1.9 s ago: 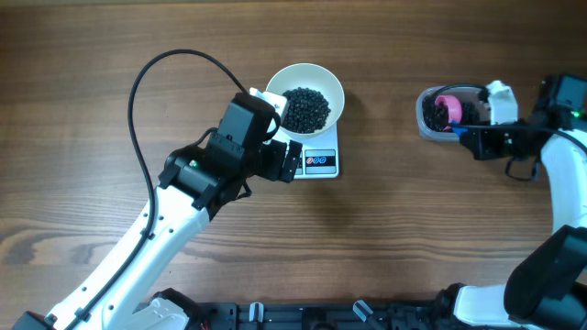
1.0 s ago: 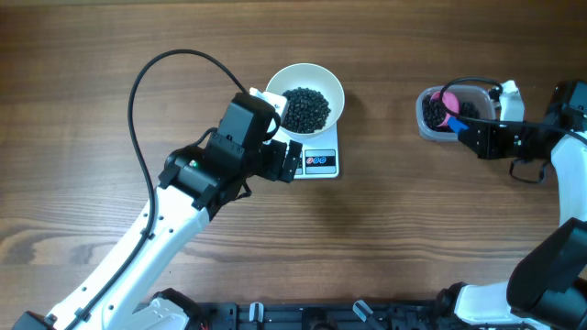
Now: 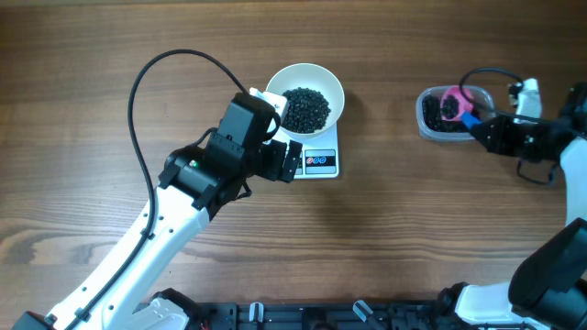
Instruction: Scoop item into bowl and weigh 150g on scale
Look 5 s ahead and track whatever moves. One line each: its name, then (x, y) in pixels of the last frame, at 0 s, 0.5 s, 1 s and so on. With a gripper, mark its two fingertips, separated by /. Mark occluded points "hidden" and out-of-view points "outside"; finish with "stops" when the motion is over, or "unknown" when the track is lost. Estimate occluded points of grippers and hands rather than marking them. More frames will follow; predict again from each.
pink scoop with blue handle: (460, 108) (465, 93) (452, 72) (360, 87) (322, 83) (323, 76) (324, 68) (326, 56) (361, 39) (398, 37) hidden
right gripper: (470, 129)/(474, 125) (477, 119)/(481, 115) (468, 106)/(473, 102) (386, 112)/(390, 108) (346, 108)/(351, 103) (345, 102)/(349, 98) (346, 95)/(350, 91) (347, 85)/(350, 81) (381, 75)/(385, 71) (408, 71)/(414, 67) (461, 119)/(465, 117)

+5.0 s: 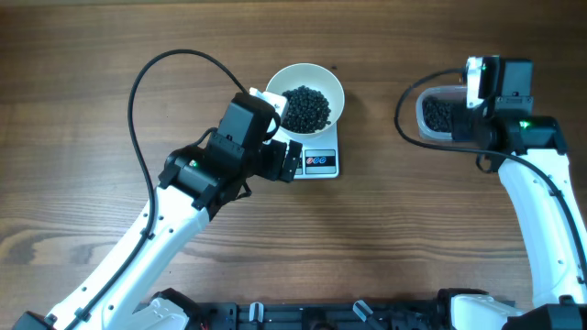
pink scoop with blue handle: hidden (480, 102) (474, 108) (469, 108) (458, 111) (450, 113) (448, 115) (451, 114) stops
right gripper: (461, 119)/(465, 117) (476, 125)/(480, 122) (472, 130)/(476, 127) (464, 131)/(468, 128) (454, 134)/(458, 130) (452, 137)/(456, 133) (452, 140)/(456, 135) (456, 138)/(461, 133) (455, 134)/(459, 130) (454, 131)/(458, 126) (453, 128)/(458, 124)

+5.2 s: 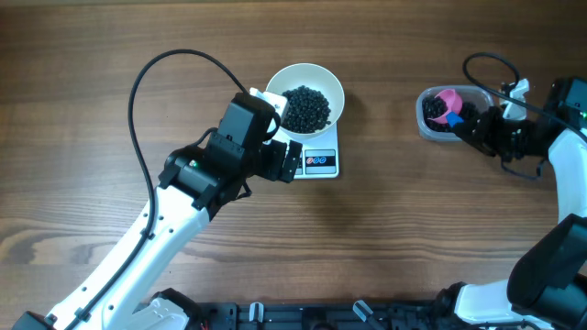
pink scoop with blue handle: (450, 110) (457, 108) (464, 101) (421, 88) (377, 76) (343, 75) (328, 77) (318, 83) (317, 87) (320, 88) (324, 85)
right gripper: (453, 128)/(458, 124) (463, 126)/(468, 122) (472, 123)/(477, 118) (436, 114)/(441, 109) (400, 104)/(404, 99) (363, 103)/(368, 97) (346, 105)/(350, 100) (338, 110)/(342, 105) (337, 113)/(341, 109) (340, 114)/(344, 110) (346, 111)/(350, 107)

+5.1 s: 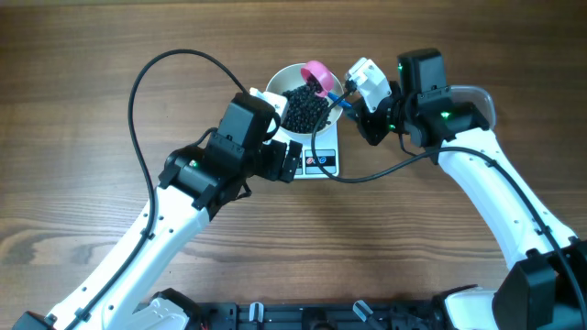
pink scoop with blue handle: (325, 84) (313, 82) (314, 79) (314, 78) (369, 44) (414, 27) (442, 36) (471, 45) (456, 65) (455, 97) (465, 106)
right gripper: (348, 111)/(351, 106) (337, 106)/(340, 103) (337, 104)/(340, 100) (337, 103)/(340, 99) (380, 77)/(386, 74) (416, 64)/(422, 62) (440, 68)/(446, 67) (463, 72)/(470, 72) (456, 93)/(461, 91) (455, 118)/(460, 116) (460, 127)/(465, 126)

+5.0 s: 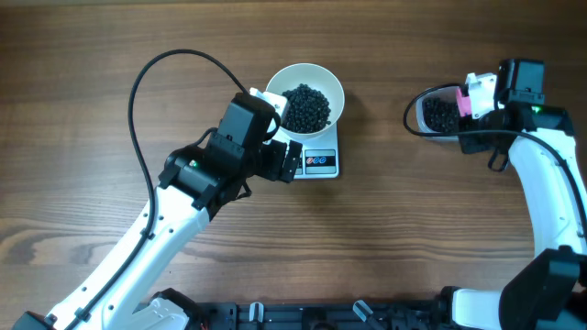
pink scoop with blue handle: (465, 106) (455, 108) (462, 108) (470, 108) (467, 109) (459, 110) (451, 111) (445, 113) stops
right gripper: (460, 127)/(465, 126) (452, 129)/(457, 127) (457, 129)/(462, 127) (462, 128)/(466, 126) (459, 129)/(463, 127) (452, 131)/(457, 129) (446, 133)/(451, 131) (442, 136)/(447, 133) (442, 139)/(446, 136) stops

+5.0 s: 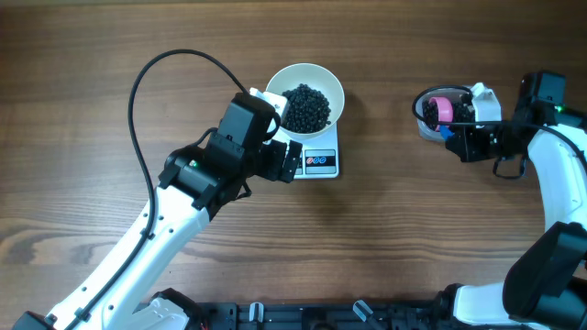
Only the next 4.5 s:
pink scoop with blue handle: (443, 116) (446, 115) (447, 115) (448, 114) (448, 114) (451, 112) (454, 110) (451, 108) (455, 96) (446, 78)
right gripper: (446, 141)/(449, 137) (450, 139)/(455, 135) (451, 138)/(456, 133) (452, 137)/(456, 132) (451, 137)/(456, 132) (456, 136)/(460, 131) (460, 133)/(464, 129) (458, 131)/(463, 127) (464, 124)/(468, 120) (458, 112)/(463, 107)

